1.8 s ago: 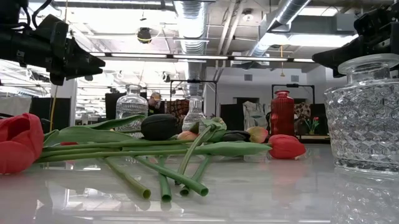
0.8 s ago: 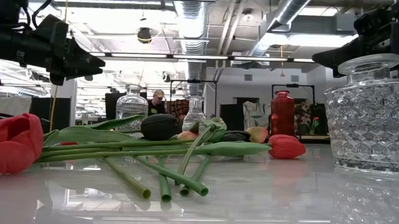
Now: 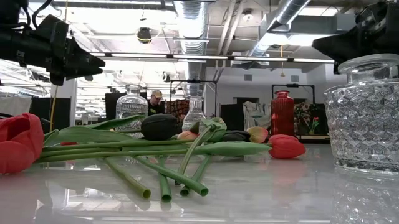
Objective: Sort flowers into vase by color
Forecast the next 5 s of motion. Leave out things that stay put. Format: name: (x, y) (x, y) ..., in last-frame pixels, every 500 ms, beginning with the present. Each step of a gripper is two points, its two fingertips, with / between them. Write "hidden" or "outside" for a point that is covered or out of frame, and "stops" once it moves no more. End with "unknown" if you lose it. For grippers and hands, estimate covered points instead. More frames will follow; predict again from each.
pink and yellow tulip: (202, 142) (202, 142) (202, 142) (202, 142) (202, 142) (202, 142) (202, 142) (209, 143) (220, 145) (231, 146) (234, 146)
red tulip: (188, 151) (188, 151) (188, 151) (188, 151) (188, 151) (188, 151) (188, 151) (191, 151) (195, 151) (199, 151) (202, 150)
black tulip: (213, 153) (213, 153) (213, 153) (213, 153) (213, 153) (213, 153) (213, 153) (220, 153) (232, 154) (244, 154) (248, 154)
robot's right gripper: (312, 44)/(311, 46) (313, 33)/(308, 45) outside/(311, 13) outside (242, 25)/(249, 42) (215, 67)/(226, 82) (210, 100)/(224, 110) (212, 121)/(227, 129) (212, 126)/(223, 131) (215, 128)/(218, 129) (216, 128)/(217, 128)

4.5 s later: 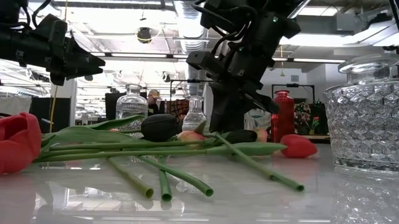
pink and yellow tulip: (231, 146) (234, 146) (229, 130) (225, 81) (219, 58) (212, 44) (206, 30) (202, 35) (198, 40) (199, 50) (200, 53)
black tulip: (244, 154) (248, 154) (252, 154) stops
robot's right gripper: (215, 128)/(218, 129) (216, 128)/(217, 128) (211, 107)/(211, 107) (211, 56)/(211, 56) (206, 22)/(206, 22) (204, 12)/(204, 12) (211, 17)/(211, 17) (210, 20)/(210, 20) (201, 34)/(201, 34) (200, 47)/(201, 47) (200, 49)/(202, 49)

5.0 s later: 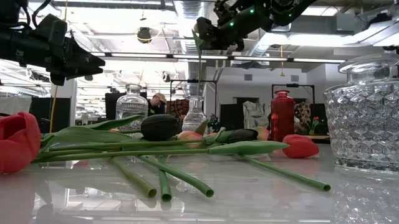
pink and yellow tulip: (200, 53) (198, 72) (194, 80) (190, 88) stops
black tulip: (107, 131) (107, 131) (107, 131) (107, 131) (107, 131) (107, 131) (107, 131) (107, 131) (107, 131) (104, 132) (105, 110)
robot's left gripper: (102, 71)/(105, 66) (102, 72)/(105, 66) (103, 71)/(105, 65) (107, 54)/(103, 44) (111, 50)/(104, 38) (120, 60)/(114, 49) (113, 99)/(107, 89) (99, 142)/(92, 136) (95, 149)/(88, 145) (88, 149)/(86, 148) (88, 145)/(87, 145)
robot's right gripper: (200, 49)/(202, 49) (199, 52)/(204, 53) (203, 62)/(212, 63) (214, 57)/(221, 58) (220, 49)/(226, 50) (226, 50)/(231, 51) (228, 50)/(232, 51) (229, 51)/(233, 52) stops

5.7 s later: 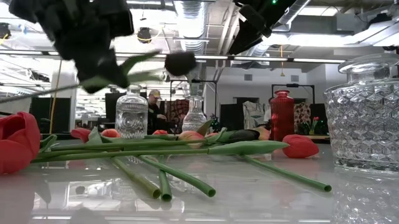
black tulip: (107, 78) (126, 33) (148, 6) (149, 3) (156, 11) (158, 20) (154, 33) (148, 55) (145, 64) stops
robot's left gripper: (127, 84)/(127, 84) (157, 17)/(157, 17) outside outside (168, 2)/(168, 1) (170, 10)/(170, 9) (166, 12)/(166, 11) (154, 27)/(157, 24) (133, 28)/(134, 23) (121, 38)/(117, 28) (135, 25)/(128, 12)
robot's right gripper: (231, 53)/(235, 54) (231, 53)/(235, 54) (231, 53)/(235, 54) (231, 53)/(235, 54) (231, 53)/(235, 54) (231, 53)/(235, 54) (231, 53)/(235, 54) (231, 53)/(235, 54) (229, 50)/(233, 54) (231, 41)/(232, 47) (236, 39)/(236, 46)

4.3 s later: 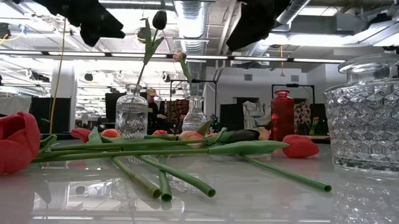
pink and yellow tulip: (203, 139) (203, 139) (203, 139) (203, 139) (203, 139) (203, 139) (203, 139) (203, 140) (204, 140) (206, 140) (195, 88)
robot's left gripper: (124, 36)/(122, 29) (126, 36)/(120, 25) (153, 19)/(147, 4) (183, 50)/(183, 38) (215, 91)/(221, 89) (205, 120)/(211, 122) (201, 135)/(209, 137) (204, 140)/(212, 142) (203, 147)/(207, 147) (207, 145)/(207, 145) (213, 88)/(213, 88)
robot's right gripper: (229, 44)/(232, 50) (235, 39)/(236, 45) (243, 47)/(243, 52) (244, 48)/(244, 53) (244, 48)/(244, 53) (244, 48)/(244, 53) (244, 47)/(243, 52) (243, 47)/(243, 52) (243, 46)/(242, 52) (242, 46)/(242, 51) (229, 13)/(230, 22)

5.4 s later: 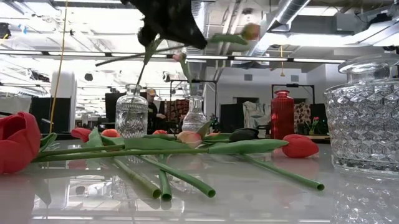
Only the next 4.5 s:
pink and yellow tulip: (187, 46) (196, 29) (214, 7) (217, 2) (218, 6) (219, 16) (219, 26) (218, 39) (214, 55) (212, 63)
robot's left gripper: (204, 46)/(204, 46) (216, 27)/(216, 27) outside outside outside outside outside (162, 11)/outside (162, 14)/(159, 1) (162, 14)/(159, 1)
robot's right gripper: outside outside/(270, 2) outside outside outside outside (224, 8)/(225, 9) (217, 36)/(218, 37) (212, 48)/(213, 49) (211, 53)/(212, 54)

